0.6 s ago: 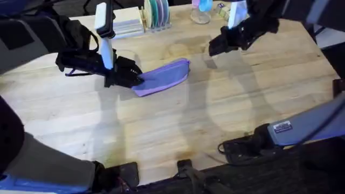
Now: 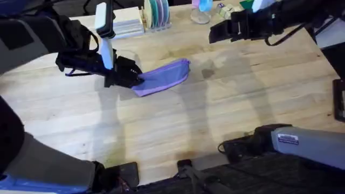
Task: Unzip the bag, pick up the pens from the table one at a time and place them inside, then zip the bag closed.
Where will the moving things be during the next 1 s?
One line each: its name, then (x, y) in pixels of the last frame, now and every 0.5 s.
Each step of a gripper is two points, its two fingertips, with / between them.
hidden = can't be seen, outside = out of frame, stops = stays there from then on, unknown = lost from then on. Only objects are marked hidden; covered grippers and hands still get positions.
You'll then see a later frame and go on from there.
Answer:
robot's left gripper: (145, 77)/(145, 78) (144, 67)/(147, 88) (121, 45)/(129, 70)
robot's right gripper: (211, 39)/(232, 38) (212, 46)/(232, 44) (227, 40)/(253, 32)

